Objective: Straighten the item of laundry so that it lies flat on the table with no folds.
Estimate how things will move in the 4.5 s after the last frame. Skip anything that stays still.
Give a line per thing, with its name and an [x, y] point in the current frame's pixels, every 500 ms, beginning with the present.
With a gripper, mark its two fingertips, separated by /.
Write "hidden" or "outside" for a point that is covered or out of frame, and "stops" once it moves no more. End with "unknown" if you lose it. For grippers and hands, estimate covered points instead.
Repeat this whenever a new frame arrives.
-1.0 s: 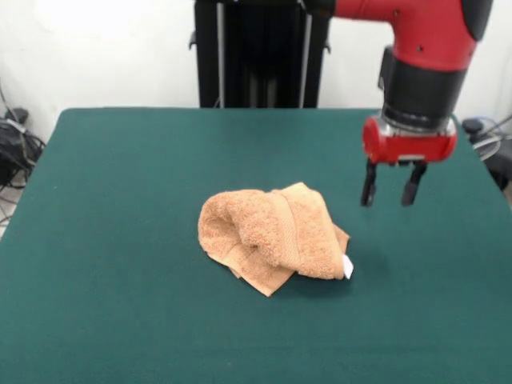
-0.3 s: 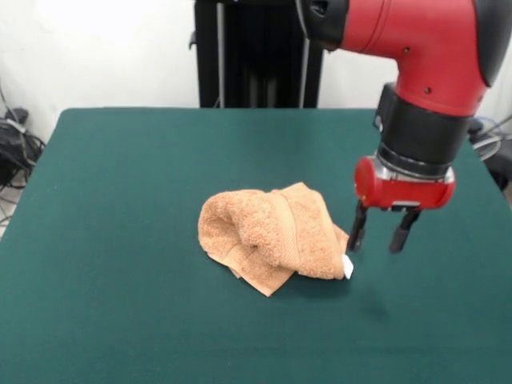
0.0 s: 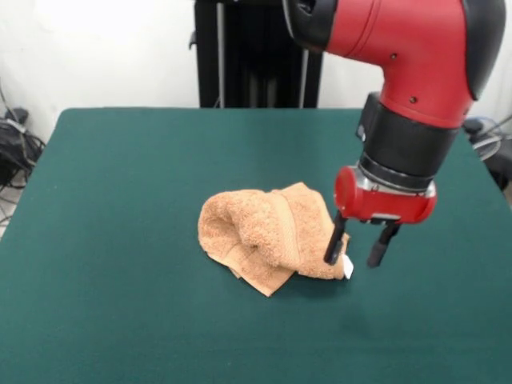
gripper: [368, 267]/[338, 266] [340, 275]/[311, 273] [330, 284]/[303, 282] [326, 281]/[298, 278] [334, 272]/[303, 268] [333, 237]/[303, 233] [328, 216]/[299, 211] [321, 205]/[294, 200] [325, 199]/[299, 195] [340, 196]/[317, 193]

